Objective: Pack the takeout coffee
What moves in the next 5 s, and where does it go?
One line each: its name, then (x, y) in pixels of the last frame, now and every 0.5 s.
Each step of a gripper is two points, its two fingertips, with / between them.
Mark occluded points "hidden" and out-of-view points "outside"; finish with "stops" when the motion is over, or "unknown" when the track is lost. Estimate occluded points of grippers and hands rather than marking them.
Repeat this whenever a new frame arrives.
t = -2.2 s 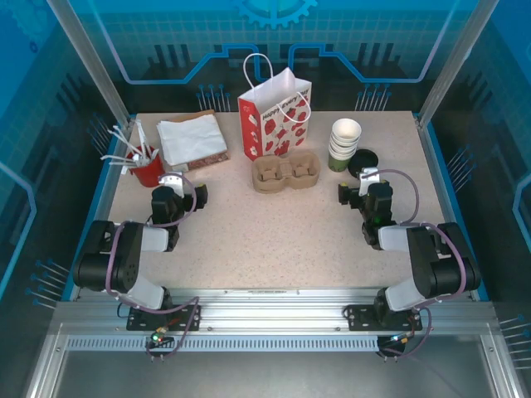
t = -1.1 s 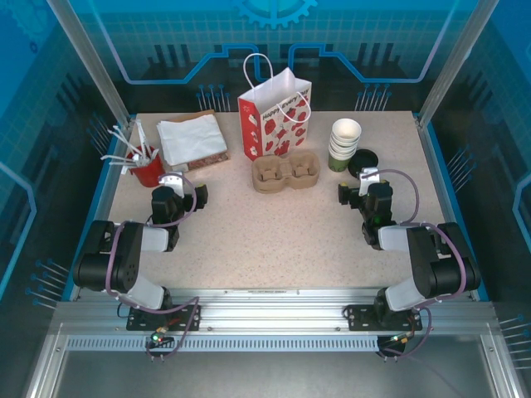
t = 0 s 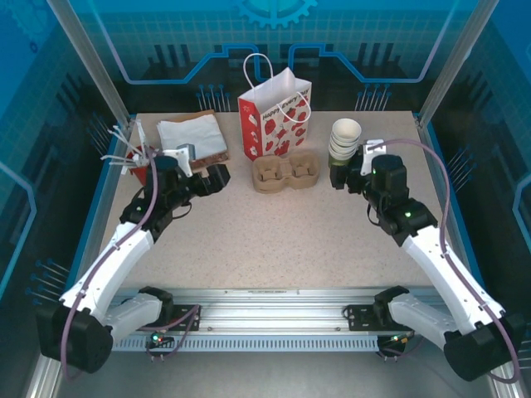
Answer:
green paper cup: (344, 135) (344, 135) (344, 134) (344, 133) (344, 132) (316, 160) (287, 193) (269, 227) (270, 231) stops
robot's left gripper: (202, 175)/(226, 169) (243, 161)/(268, 163) (255, 160)/(281, 163) (254, 159)/(279, 163) (253, 159)/(279, 163) (243, 168)/(270, 170) (210, 177)/(236, 174) (207, 178)/(234, 174) (207, 178)/(234, 175) (241, 181)/(265, 183) (251, 180)/(275, 184)
robot's right gripper: (338, 165)/(371, 162) (358, 130)/(377, 134) (356, 126)/(365, 128) (357, 130)/(360, 130) (358, 125)/(359, 125) (365, 100)/(366, 100) (296, 189)/(297, 189) (277, 214)/(278, 213) (275, 220)/(284, 214) (344, 163)/(364, 164) (377, 155)/(391, 160)

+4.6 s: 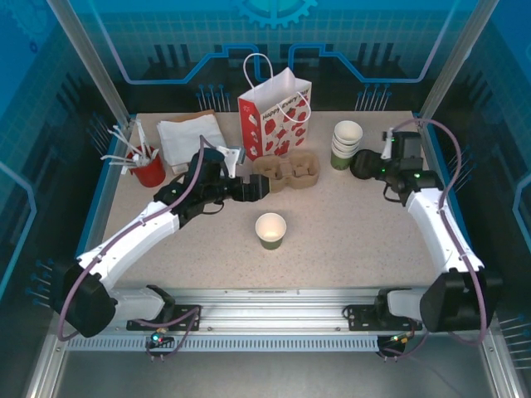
black cup lid: (366, 162) (366, 162) (366, 162) (367, 161) (333, 153) (299, 144) (272, 134) (267, 129) stops
robot's left gripper: (244, 181)/(268, 183) (252, 180)/(275, 183) (253, 180)/(277, 184) (253, 180)/(277, 184) (251, 179)/(276, 183) (251, 161)/(266, 156) (263, 141)/(265, 131) (265, 134)/(261, 123) stops
robot's right gripper: (363, 160)/(383, 164) (377, 157)/(389, 161) (376, 163)/(382, 164) (378, 162)/(381, 162) (387, 146)/(390, 147) (318, 142)/(321, 143) (274, 135)/(275, 136) (269, 131)/(269, 132) (267, 131)/(267, 133) stops

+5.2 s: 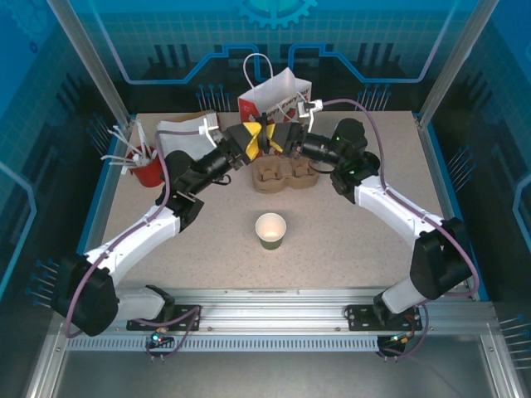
black cup lid: (264, 133) (256, 171) (262, 197) (269, 221) (270, 225) stops
robot's left gripper: (262, 135)/(259, 127) (241, 167)/(252, 162) (260, 209)/(277, 219) (261, 215)/(277, 227) (263, 216)/(279, 228) (264, 217)/(280, 229) stops
robot's right gripper: (263, 131)/(264, 134) (296, 156)/(310, 157) (317, 189)/(337, 185) (317, 197)/(339, 192) (317, 197)/(339, 192) (317, 197)/(339, 192) (317, 197)/(339, 192) (317, 198)/(338, 193) (316, 198)/(338, 194) stops

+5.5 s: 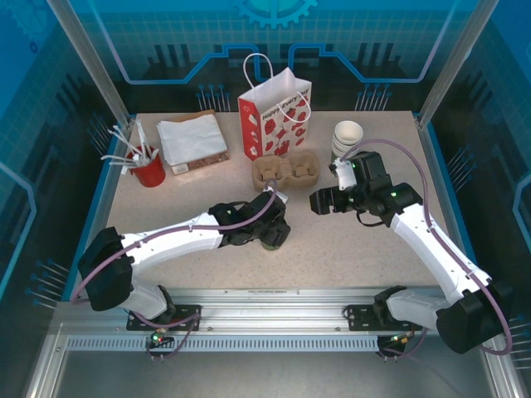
robot's left gripper: (262, 219)/(282, 230) (264, 215)/(286, 227) (228, 192)/(254, 196) (213, 196)/(238, 196) (213, 197)/(238, 197) (213, 200)/(237, 200) (213, 202)/(238, 202) (216, 204)/(240, 204) (218, 205)/(242, 205) (218, 204)/(242, 205) (221, 200)/(245, 201)
robot's right gripper: (313, 201)/(334, 197) (312, 201)/(334, 197) (288, 223)/(308, 207) (269, 233)/(284, 210) (272, 231)/(282, 214) (272, 229)/(283, 214) (272, 228)/(284, 213) (273, 232)/(288, 214) (272, 233)/(289, 214) (272, 227)/(290, 208) (277, 176)/(296, 168)

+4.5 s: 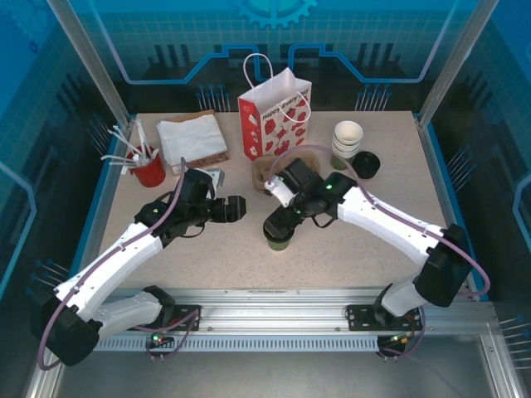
brown cardboard cup carrier: (285, 169) (285, 169) (285, 169) (285, 169) (286, 168) (300, 181) (317, 197) (334, 213) (332, 222) (330, 225) (328, 229)
robot's left gripper: (218, 204)/(242, 205) (221, 200)/(245, 201) (223, 201)/(246, 202) (224, 201)/(247, 202) (224, 201)/(247, 202) (224, 201)/(247, 202) (224, 201)/(248, 202) (227, 201)/(250, 202) (227, 200)/(250, 201) (228, 200)/(251, 202) (254, 212)/(276, 223)
robot's right gripper: (273, 226)/(291, 208) (277, 176)/(296, 168) (276, 169)/(292, 163) (279, 169)/(291, 165) (280, 168)/(291, 165) (281, 159)/(292, 156) (326, 173)/(338, 171) (333, 213)/(345, 213) (320, 211)/(341, 210) (327, 198)/(350, 202) (326, 213)/(347, 219)

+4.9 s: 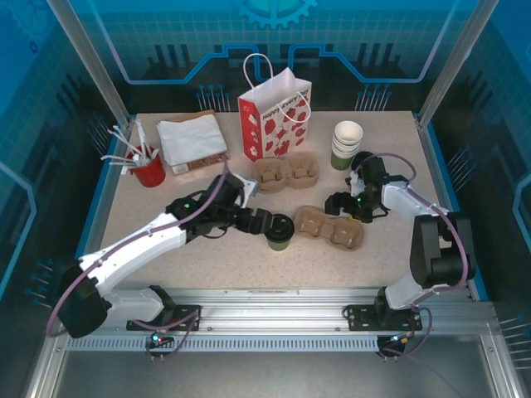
green paper cup: (279, 232) (279, 232) (279, 232) (279, 232) (270, 233) (258, 233) (245, 233) stops
black cup lid: (279, 227) (279, 227) (279, 227) (279, 227) (270, 228) (258, 228) (244, 228) stops
brown cardboard cup carrier: (329, 228) (325, 231) (324, 232) (324, 232) (324, 232) (324, 232) (324, 232) (324, 232) (318, 235) (298, 238) (293, 238)
robot's left gripper: (246, 212)/(268, 219) (262, 205)/(286, 221) (236, 191)/(263, 200) (232, 193)/(259, 202) (220, 191)/(248, 198) (208, 190)/(236, 195) (205, 190)/(234, 194) (213, 193)/(240, 197) (222, 192)/(248, 197) stops
robot's right gripper: (327, 212)/(349, 217) (325, 214)/(348, 216) (301, 219)/(313, 220) (282, 226)/(297, 229) (273, 230)/(288, 233) (257, 233)/(273, 235) (241, 230)/(258, 231) (290, 202)/(310, 204) (318, 225)/(341, 230) (287, 238)/(309, 237) (290, 145)/(311, 144)

